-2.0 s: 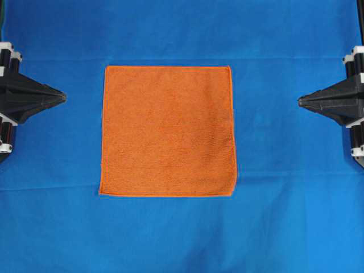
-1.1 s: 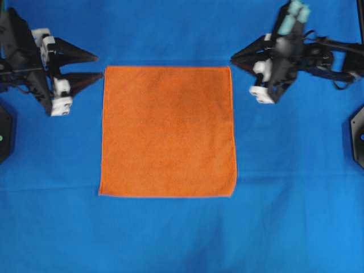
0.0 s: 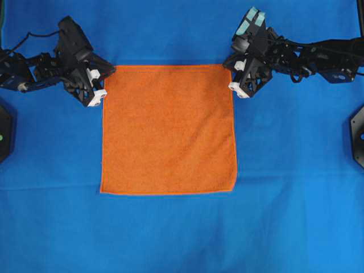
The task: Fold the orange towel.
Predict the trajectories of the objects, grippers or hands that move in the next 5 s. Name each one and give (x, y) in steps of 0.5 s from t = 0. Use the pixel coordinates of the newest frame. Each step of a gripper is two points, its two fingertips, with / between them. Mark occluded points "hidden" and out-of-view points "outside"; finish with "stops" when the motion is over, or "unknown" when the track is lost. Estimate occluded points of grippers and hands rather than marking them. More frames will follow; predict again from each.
orange towel: (169, 130) (169, 129) (169, 128) (169, 146) (168, 158) (169, 162) stops
robot's left gripper: (114, 68)/(115, 70) (115, 67)/(116, 69) (115, 69)/(116, 71) (113, 114)/(113, 117) (106, 175)/(106, 178) (111, 185)/(111, 188) (113, 170)/(111, 199) (109, 144)/(108, 174) (112, 133)/(115, 161) (113, 124)/(117, 152) (111, 135)/(111, 137)
robot's right gripper: (224, 67)/(228, 59) (223, 65)/(227, 57) (225, 66)/(229, 57) (224, 111)/(226, 102) (228, 168)/(228, 157) (231, 181)/(231, 170) (229, 191)/(229, 161) (226, 163)/(229, 130) (226, 149)/(232, 119) (225, 148)/(231, 120) (227, 138)/(229, 129)

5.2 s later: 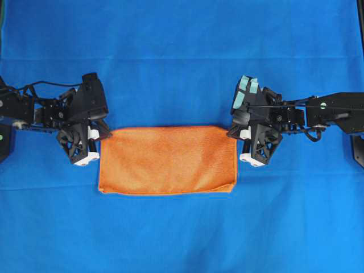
orange towel: (168, 160) (168, 147) (171, 130) (184, 120) (198, 110) (209, 104) (210, 110) (211, 117) (209, 121) (203, 121) (198, 121)
robot's left gripper: (111, 132)/(111, 134) (109, 121)/(109, 123) (104, 118)/(105, 121) (133, 134)/(133, 136) (198, 161)/(198, 164) (217, 165)/(216, 168) (275, 175)/(274, 178) (229, 175)/(229, 178) (190, 176)/(190, 179) (192, 167)/(189, 189) (188, 152)/(183, 181)
robot's right gripper: (227, 138)/(229, 129) (231, 132)/(234, 121) (239, 127)/(240, 115) (235, 89)/(239, 78) (221, 36)/(226, 25) (214, 31)/(219, 20) (245, 36)/(250, 25) (217, 46)/(222, 35) (197, 51)/(200, 41) (192, 55)/(197, 38) (195, 68)/(203, 35)

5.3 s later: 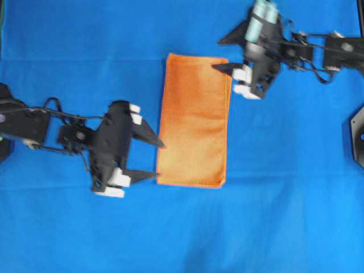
robot's left gripper: (165, 146)/(160, 176) (134, 114)/(132, 145) (128, 108)/(126, 139) (156, 61)/(162, 94) (169, 43)/(181, 72) (173, 52)/(179, 67) (176, 63)/(177, 65) (173, 47)/(174, 50) (172, 46)/(173, 49) (167, 85)/(168, 88) (164, 130)/(164, 133)
robot's right gripper: (212, 74)/(221, 38) (257, 123)/(259, 86) (258, 127)/(260, 90) (242, 77)/(253, 45) (218, 74)/(231, 48) (221, 74)/(230, 56) (223, 71)/(227, 63) (219, 53)/(223, 44) (217, 48)/(222, 39) (223, 91)/(226, 80) (225, 132)/(227, 121)

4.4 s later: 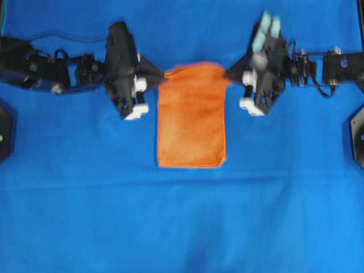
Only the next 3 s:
orange towel: (192, 115) (192, 122) (192, 129) (192, 135) stops
robot's left gripper: (169, 75)/(170, 78) (165, 127)/(165, 130) (164, 141)/(163, 144) (163, 132)/(163, 157) (155, 122)/(154, 153) (101, 111)/(97, 144) (64, 111)/(59, 143)
robot's right gripper: (222, 80)/(225, 70) (225, 129)/(227, 119) (224, 147)/(225, 137) (217, 158)/(220, 132) (221, 157)/(224, 122) (272, 141)/(272, 102) (301, 146)/(299, 109)

